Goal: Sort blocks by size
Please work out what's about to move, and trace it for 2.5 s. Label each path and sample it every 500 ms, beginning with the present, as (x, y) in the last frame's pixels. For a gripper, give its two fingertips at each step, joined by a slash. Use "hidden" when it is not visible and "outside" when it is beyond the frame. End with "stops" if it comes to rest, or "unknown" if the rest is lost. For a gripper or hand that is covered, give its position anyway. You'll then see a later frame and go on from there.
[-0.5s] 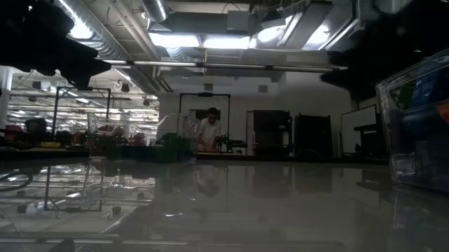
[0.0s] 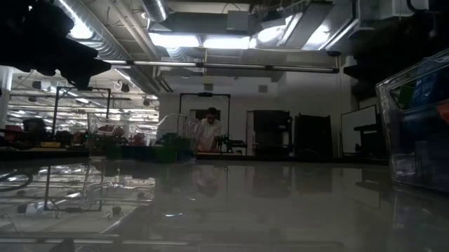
robot's right gripper: (355, 54)/(345, 68) (358, 68)/(348, 74) stops

